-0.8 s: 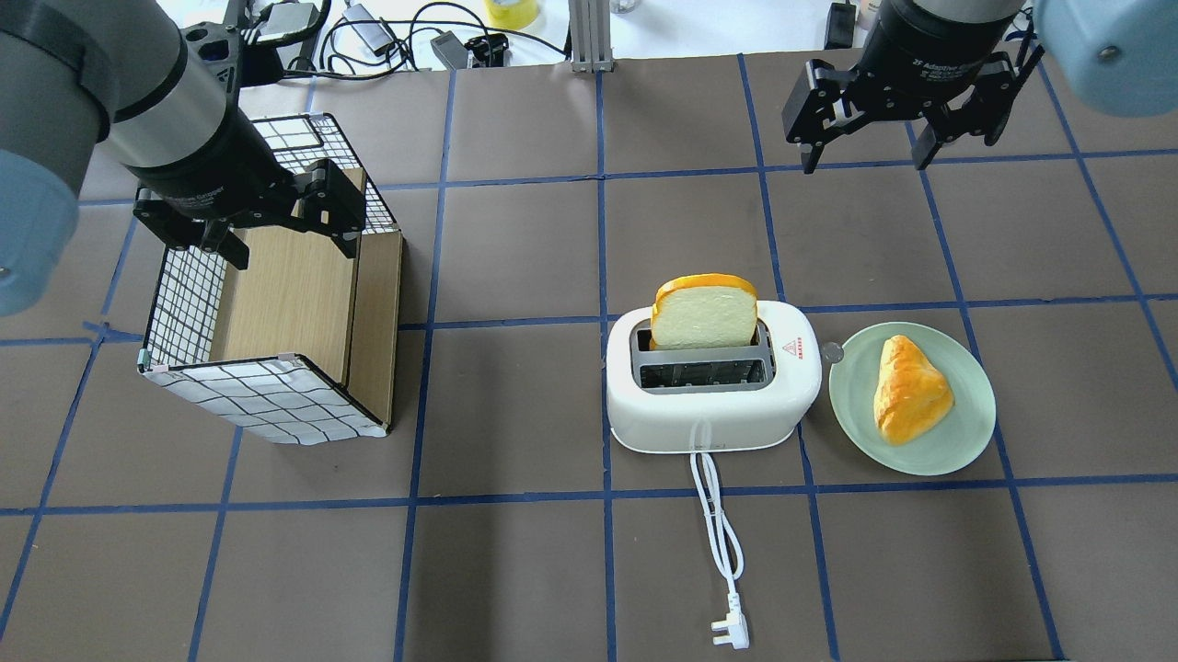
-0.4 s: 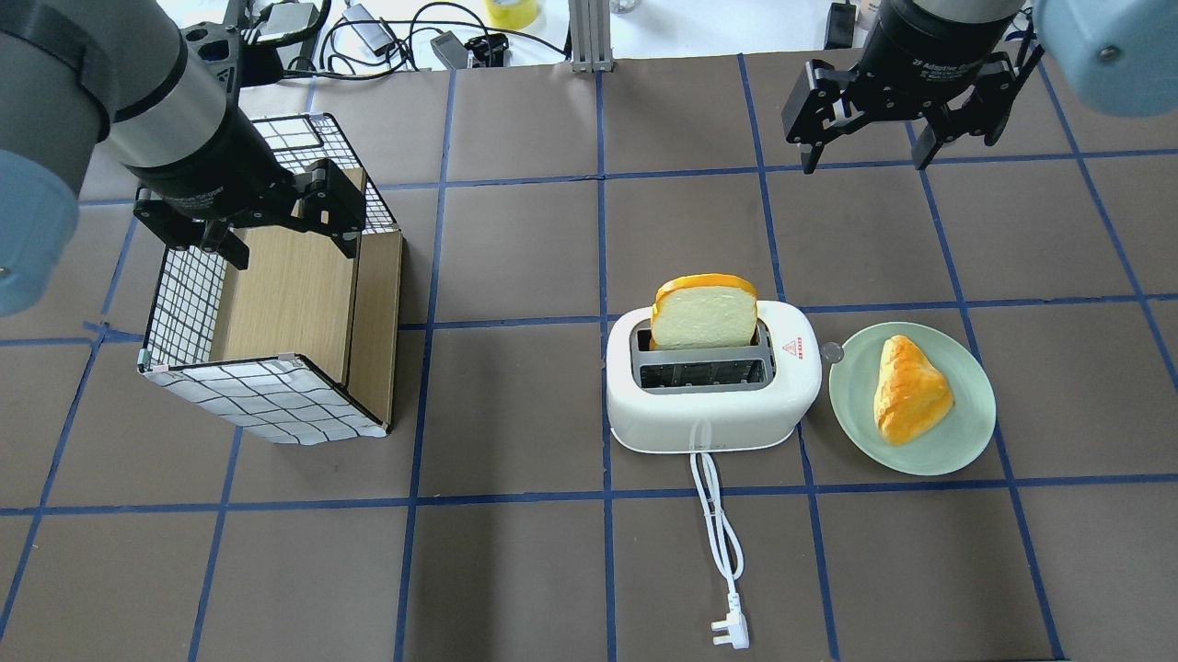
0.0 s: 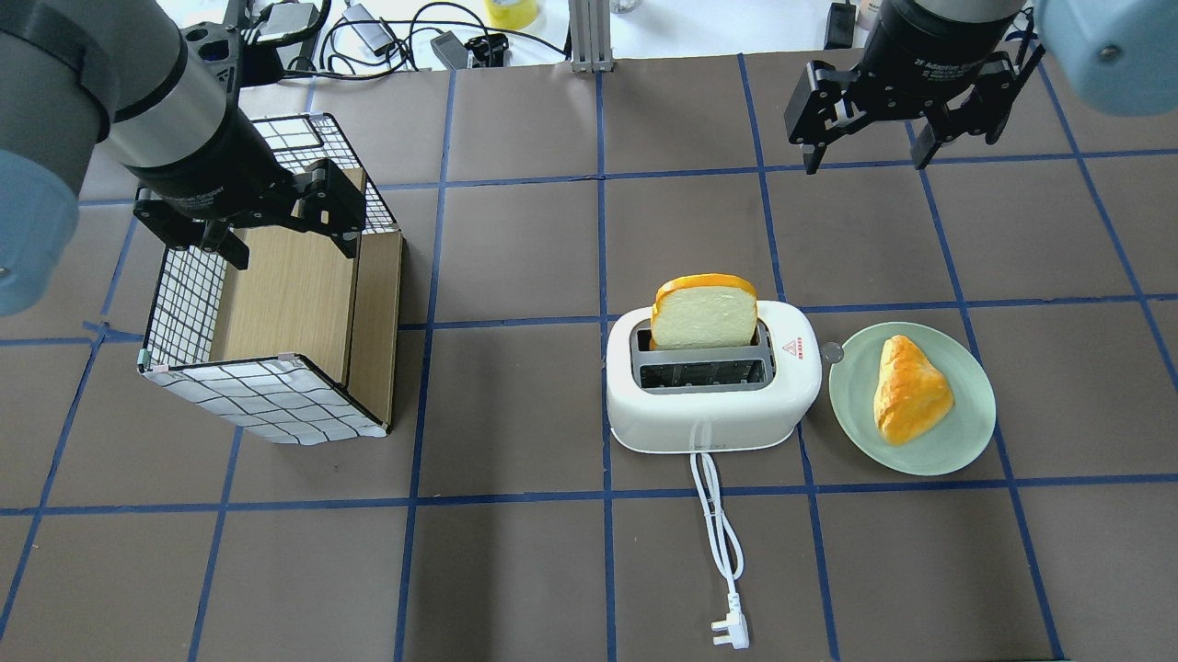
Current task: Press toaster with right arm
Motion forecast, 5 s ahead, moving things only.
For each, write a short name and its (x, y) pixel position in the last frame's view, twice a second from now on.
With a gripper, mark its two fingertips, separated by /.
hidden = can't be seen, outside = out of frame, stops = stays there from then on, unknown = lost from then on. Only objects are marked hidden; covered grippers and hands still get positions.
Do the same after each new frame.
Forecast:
robot's right gripper: (816, 165)/(915, 161) (841, 176)/(900, 172) (903, 203)/(904, 203) (932, 267)/(933, 267) (901, 320)/(902, 320) (865, 334)/(865, 334) (851, 341)/(852, 342) (843, 337)/(844, 337) (835, 347)/(835, 347) stops

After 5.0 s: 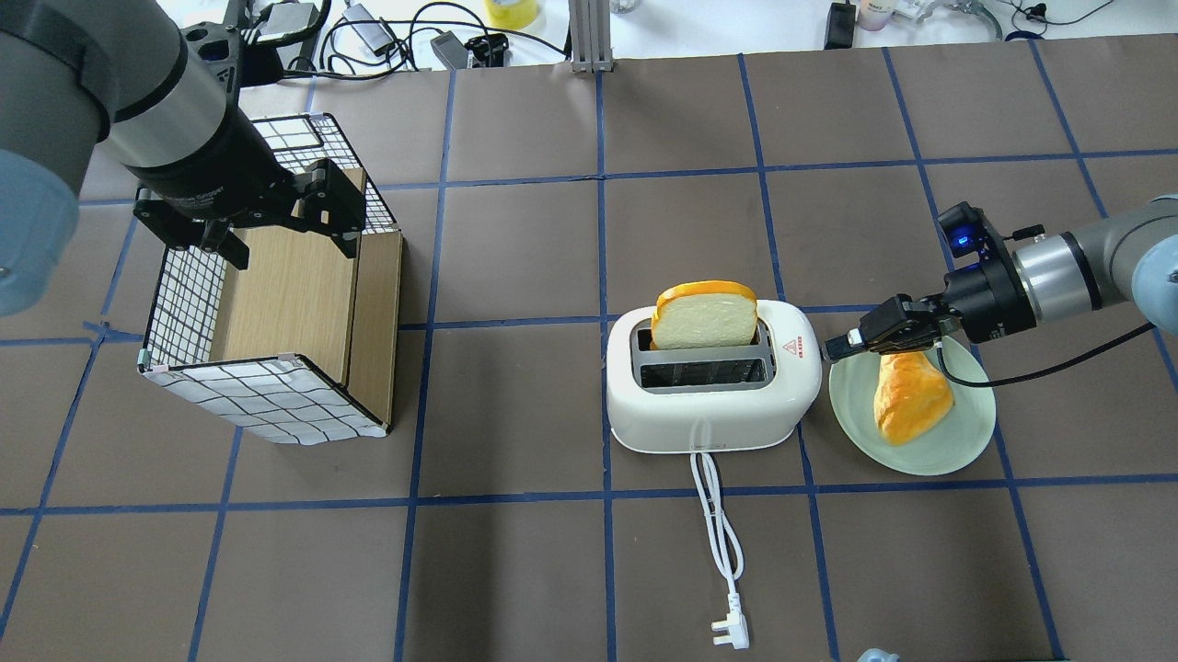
slice of bread: (705, 326) (705, 333) (705, 341) (704, 348) (703, 353) (704, 337) (705, 324) stops
robot's right gripper: (833, 348)/(833, 348) (833, 352)/(833, 352) (830, 358)/(830, 359) (826, 364)/(826, 364) (822, 370)/(822, 370) (823, 371)/(823, 371) (862, 333)/(862, 333) (979, 257)/(980, 257) (947, 191)/(982, 196) (829, 159)/(934, 164) (812, 142)/(921, 147)

